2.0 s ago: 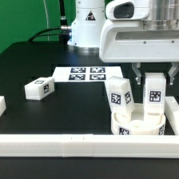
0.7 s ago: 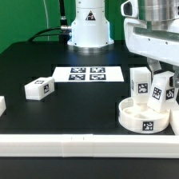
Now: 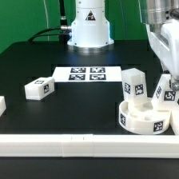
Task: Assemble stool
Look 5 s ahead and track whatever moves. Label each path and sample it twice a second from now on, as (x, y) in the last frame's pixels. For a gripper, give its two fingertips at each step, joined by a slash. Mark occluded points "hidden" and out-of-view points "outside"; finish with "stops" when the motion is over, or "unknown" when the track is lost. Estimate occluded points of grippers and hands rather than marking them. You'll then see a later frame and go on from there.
gripper: (169, 81)/(174, 87) (166, 74)/outside (166, 71)/outside (162, 70)/outside (160, 72)/outside (161, 75)/outside (164, 77)/outside (168, 82)/outside (172, 87)/(170, 75) (170, 87)/(169, 80) (169, 86)/(170, 80)

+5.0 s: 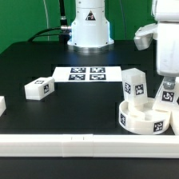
round white stool seat: (145, 116) (144, 116) (144, 116) (145, 116) (145, 116) (144, 115) (144, 116) (144, 115) (143, 114) (142, 114) (141, 114)
white stool leg: (135, 88) (134, 88) (134, 88) (134, 87) (135, 87) (136, 87) (136, 87) (137, 86) (138, 85) (137, 86) (136, 86)
white stool leg: (168, 94) (167, 94) (166, 94) (165, 95) (164, 95) (162, 95) (161, 96) (161, 95) (159, 95) (154, 94) (153, 94)
gripper: (169, 86)/(170, 80) (163, 86)/(172, 81) (160, 86)/(173, 82) (157, 85)/(174, 83) (155, 84)/(174, 85) (155, 83)/(173, 86) (156, 83)/(170, 87) (160, 82)/(168, 88) (166, 81)/(168, 88) (167, 79)/(169, 90) (164, 71)/(173, 83)

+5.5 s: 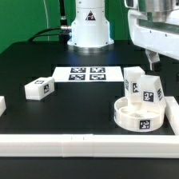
round white stool seat: (139, 114) (139, 114) (139, 114) (139, 114) (139, 114) (139, 114) (138, 113) (136, 112) (138, 112) (141, 110) (142, 110)
white stool leg: (135, 86) (135, 86) (135, 86) (135, 86) (135, 86) (135, 86) (135, 85) (136, 84) (138, 84) (144, 83) (145, 83)
white stool leg: (152, 94) (152, 94) (152, 94) (152, 94) (152, 94) (152, 94) (151, 94) (151, 93) (153, 93) (157, 93) (159, 94)
gripper: (158, 72)/outside (152, 75)/outside (151, 76)/outside (149, 82)/(177, 75) (149, 85)/(169, 76) (143, 89)/(163, 79) (147, 87)/(159, 82) (146, 86)/(161, 83) (146, 85)/(164, 84) (148, 84)/(166, 85) (154, 82)/(169, 86)

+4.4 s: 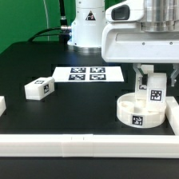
white stool leg: (144, 83) (145, 83) (146, 82) (146, 82) (143, 82) (139, 83) (137, 84) stops
white stool leg: (156, 93) (159, 94) (161, 94) (164, 94) (166, 95) (162, 95) (160, 95) stops
gripper: (147, 84)/(166, 85) (152, 83)/(168, 86) (155, 82)/(167, 87) (157, 81)/(165, 87) (167, 81)/(165, 87) (168, 79)/(166, 90) (166, 73)/(167, 82) (163, 72)/(169, 82) (158, 70)/(172, 79) (150, 69)/outside (147, 72)/outside

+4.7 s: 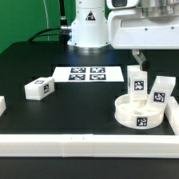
round white stool seat: (139, 111) (139, 111) (139, 111) (139, 111) (139, 111) (139, 111) (140, 111) (141, 109) stops
white stool leg: (137, 84) (137, 84) (137, 84) (137, 84) (137, 84) (138, 84) (142, 83) (148, 83) (152, 83) stops
white stool leg: (160, 95) (160, 95) (160, 95) (160, 95) (160, 95) (160, 95) (159, 95) (156, 96) stops
gripper: (148, 71)/outside (146, 73)/outside (148, 76)/(177, 69) (152, 81)/(171, 71) (152, 88)/(162, 76) (152, 90)/(159, 83) (150, 89)/(160, 84) (146, 88)/(162, 85) (138, 88)/(164, 85) (113, 67)/(146, 65) (104, 67)/(137, 65)

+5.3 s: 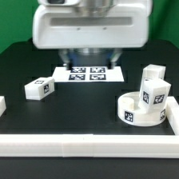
gripper: (66, 69)/(99, 69) (58, 69)/(90, 69) (18, 71)/(47, 73) (14, 71)/(41, 73) (11, 74)/(35, 77) (20, 75)/(44, 78) (19, 78)/(43, 81) (22, 86)/(46, 90) (27, 89)/(43, 92) (29, 89)/(41, 91) (29, 89)/(40, 91)

